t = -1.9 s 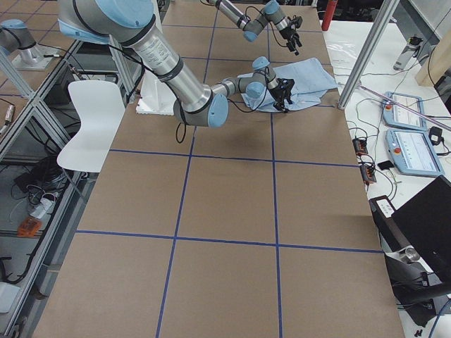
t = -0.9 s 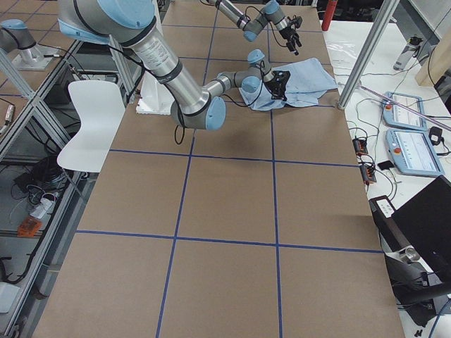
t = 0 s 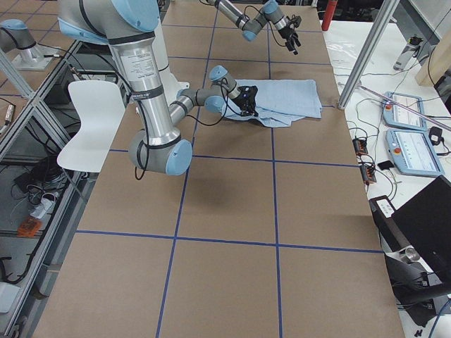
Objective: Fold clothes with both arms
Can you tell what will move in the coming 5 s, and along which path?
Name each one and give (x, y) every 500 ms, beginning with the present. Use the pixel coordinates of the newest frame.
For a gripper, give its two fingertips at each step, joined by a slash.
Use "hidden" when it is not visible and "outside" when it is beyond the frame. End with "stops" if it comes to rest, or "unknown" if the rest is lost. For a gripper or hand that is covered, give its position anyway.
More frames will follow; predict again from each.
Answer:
robot's right gripper: (257, 115)/(257, 116) (260, 124)/(259, 126) (265, 108)/(263, 119) (254, 95)/(254, 104) (251, 104)/(255, 109) (251, 108)/(255, 112) (250, 110)/(255, 113) (251, 112)/(256, 115) (256, 115)/(261, 116) (259, 128)/(265, 129) (259, 126)/(265, 131)

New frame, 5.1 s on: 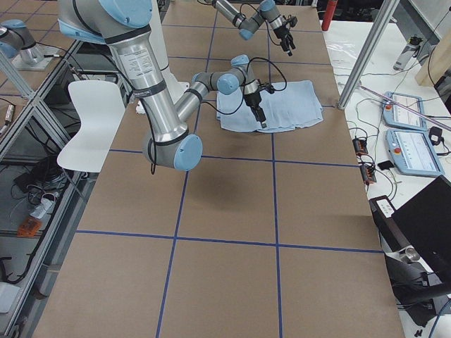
robot's left gripper: (294, 50)/(291, 56) (275, 56)/(274, 62) (248, 69)/(247, 75) (231, 79)/(230, 86) (225, 84)/(224, 91) (225, 89)/(225, 90) stops
robot's right gripper: (259, 122)/(264, 128) (255, 110)/(259, 121) (253, 108)/(255, 121) (253, 108)/(255, 122) (253, 109)/(255, 122) (253, 108)/(255, 122) (253, 106)/(253, 120) (246, 103)/(240, 117) (236, 103)/(227, 115) (233, 107)/(223, 117) (228, 108)/(217, 117)

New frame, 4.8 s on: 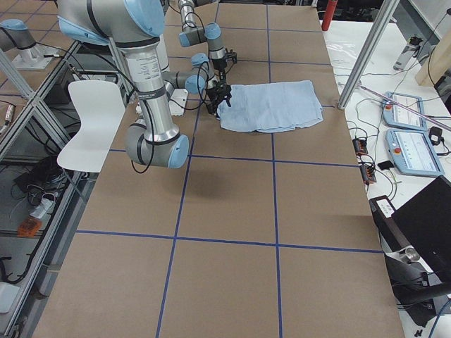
light blue shirt: (270, 106) (270, 106) (270, 106) (270, 106) (271, 106) (271, 106) (263, 105) (257, 104) (253, 104) (252, 104) (256, 106)
robot's left gripper: (226, 89)/(226, 89) (226, 89)/(226, 89) (226, 89)/(226, 89) (227, 88)/(227, 88) (227, 88)/(227, 88) (227, 88)/(227, 88) (224, 81)/(224, 81) (215, 66)/(215, 66) (223, 60)/(223, 61) (249, 63)/(249, 63) (266, 74)/(266, 74)
robot's right gripper: (230, 107)/(219, 117) (226, 108)/(215, 118) (226, 110)/(215, 119) (227, 109)/(217, 118) (226, 114)/(224, 116) (226, 113)/(226, 114) (219, 100)/(219, 100) (204, 84)/(204, 84) (215, 77)/(215, 77) (243, 81)/(243, 81) (262, 94)/(262, 94)

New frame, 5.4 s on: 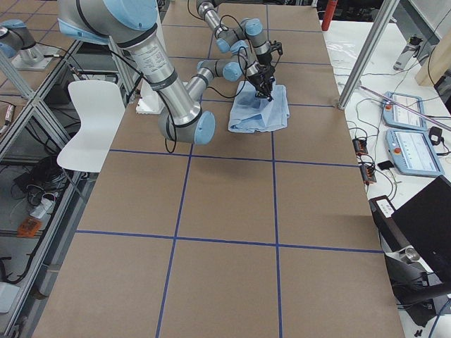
robot's left gripper: (273, 81)/(273, 81) (281, 84)/(281, 84) (282, 84)/(282, 85) (283, 72)/(283, 79) (274, 75)/(273, 84) (278, 81)/(278, 91) (290, 78)/(291, 89) (297, 74)/(298, 85) (286, 62)/(284, 72) (280, 54)/(277, 63) (280, 53)/(277, 62)
robot's right gripper: (272, 101)/(271, 101) (278, 105)/(278, 105) (280, 104)/(280, 105) (282, 94)/(278, 102) (277, 93)/(274, 106) (276, 94)/(274, 107) (276, 97)/(273, 109) (275, 98)/(273, 111) (264, 97)/(262, 110) (247, 98)/(242, 110) (240, 107)/(236, 120)

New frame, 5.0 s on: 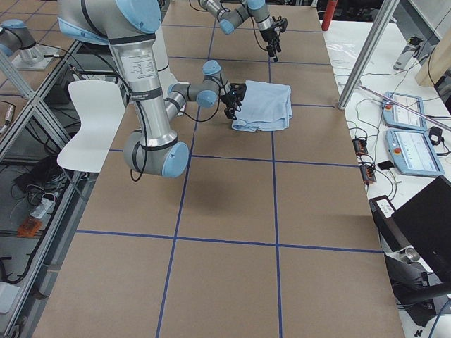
robot's left gripper: (280, 53)/(277, 62) (280, 53)/(277, 62) (279, 53)/(276, 62) (270, 44)/(266, 53) (262, 28)/(256, 37) (268, 9)/(261, 18) (265, 5)/(260, 14) outside/(256, 6) outside stops
robot's right gripper: (240, 107)/(236, 120) (238, 115)/(234, 128) (242, 109)/(238, 122) (256, 100)/(255, 112) (271, 124)/(276, 138) (268, 159)/(274, 177) (259, 179)/(263, 198) (245, 192)/(246, 214) (230, 207)/(229, 230) stops

